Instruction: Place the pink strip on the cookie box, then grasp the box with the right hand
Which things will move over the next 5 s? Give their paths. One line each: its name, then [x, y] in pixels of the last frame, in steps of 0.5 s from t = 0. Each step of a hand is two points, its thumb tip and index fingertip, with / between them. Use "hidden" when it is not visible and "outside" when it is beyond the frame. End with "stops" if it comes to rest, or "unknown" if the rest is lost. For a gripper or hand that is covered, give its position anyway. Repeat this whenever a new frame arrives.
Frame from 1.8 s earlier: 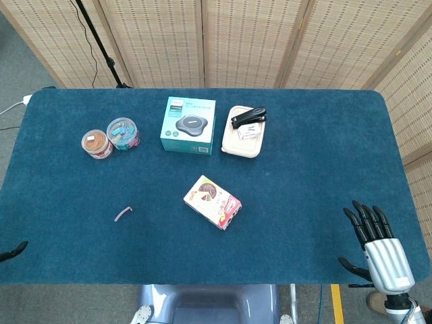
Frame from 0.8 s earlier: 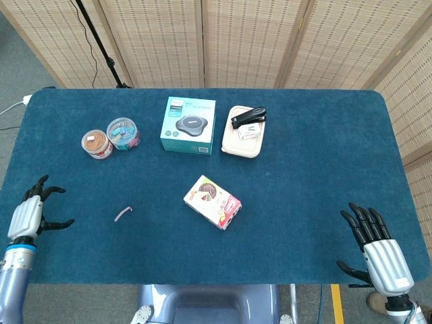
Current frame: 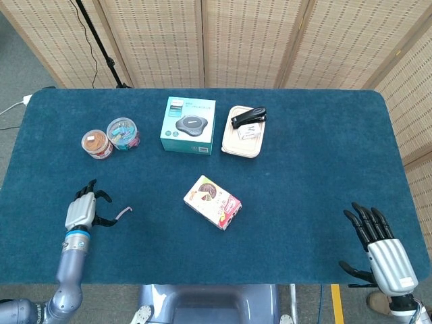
pink strip: [123, 213] [123, 213] [123, 213] [123, 213] [123, 213] [123, 213] [123, 213] [122, 214] [121, 215] [128, 201] [146, 190]
left robot hand: [117, 220]/[111, 202] [121, 220]/[117, 205] [125, 221]/[120, 208] [125, 220]/[122, 209] [125, 219]/[123, 211] [124, 220]/[121, 213] [123, 220]/[121, 214] [120, 218]/[119, 213] [119, 217]/[118, 213] [124, 201]/[125, 197] [141, 188]/[144, 184]

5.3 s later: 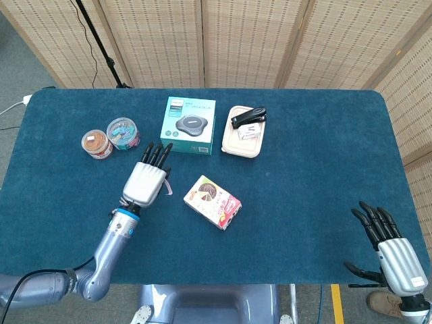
pink strip: [167, 186] [190, 191] hidden hidden hidden [211, 196] stops
left robot hand: [162, 182]/[166, 178] [188, 187]/[193, 182] [205, 191]/[210, 186] [212, 193]/[218, 188] [212, 195]/[222, 183] [192, 195]/[207, 158] [121, 188]/[124, 143] [71, 212]/[61, 160] [47, 226]/[28, 173] [45, 225]/[25, 173] [44, 225]/[23, 173]
right robot hand: [345, 263]/[351, 209] [349, 260]/[358, 207] [352, 259]/[363, 205] [353, 258]/[364, 204] [353, 259]/[365, 205] [350, 259]/[359, 205] [337, 257]/[337, 206] [295, 255]/[280, 208] [254, 249]/[227, 207] [228, 241]/[200, 207] [217, 219]/[206, 205]

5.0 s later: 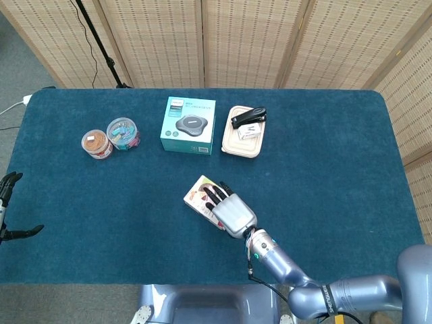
right robot hand: [217, 219]/[206, 205] [212, 211]/[203, 198] [206, 212]/[198, 202] [207, 209]/[200, 197] [213, 211]/[206, 198] [212, 212]/[206, 201] [212, 213]/[205, 202] [211, 213]/[205, 204] [211, 214]/[205, 205] stops

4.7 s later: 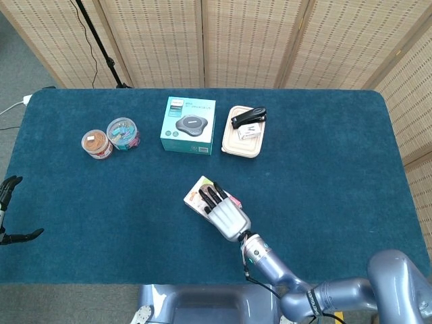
robot's right hand: [207, 204] [204, 203] [203, 203] [205, 202] [206, 203] [200, 203] [203, 202] [201, 201] stops

